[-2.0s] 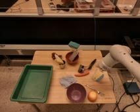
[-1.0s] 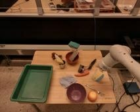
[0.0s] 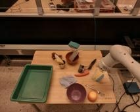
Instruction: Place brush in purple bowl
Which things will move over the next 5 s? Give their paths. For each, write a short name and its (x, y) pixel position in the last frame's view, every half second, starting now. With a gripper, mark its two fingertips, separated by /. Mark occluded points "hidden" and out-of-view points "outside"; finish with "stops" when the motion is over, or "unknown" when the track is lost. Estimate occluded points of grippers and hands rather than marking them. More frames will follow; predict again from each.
robot's right gripper: (96, 68)/(93, 80) (95, 64)/(94, 79) (94, 64)/(94, 78) (93, 62)/(94, 78) (93, 62)/(94, 77) (92, 62)/(91, 75) (89, 61)/(87, 73) (84, 62)/(81, 74) (83, 65)/(80, 76) (84, 65)/(80, 76) (86, 65)/(81, 75)

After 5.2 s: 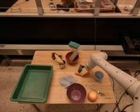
black-handled brush: (87, 66) (87, 65) (88, 65) (88, 65) (88, 65) (88, 65) (82, 71) (80, 74) (78, 84) (75, 89) (74, 90)
robot's right gripper: (86, 65)/(81, 74) (83, 67)/(82, 71) (83, 69)/(83, 69) (86, 65)/(86, 66) (89, 64)/(89, 65) (85, 71)/(85, 72) (79, 80)/(79, 81) (78, 81)/(78, 82) (76, 94)/(76, 95) (72, 98)/(72, 99) (71, 100)/(71, 101)

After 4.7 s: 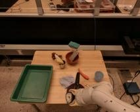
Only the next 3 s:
purple bowl: (76, 93) (75, 92) (74, 89) stops
robot's right gripper: (71, 98)/(71, 100) (71, 99)/(71, 100) (73, 97)/(73, 101) (72, 90)/(73, 105) (72, 85)/(72, 100) (72, 85)/(71, 99) (72, 85)/(71, 99)

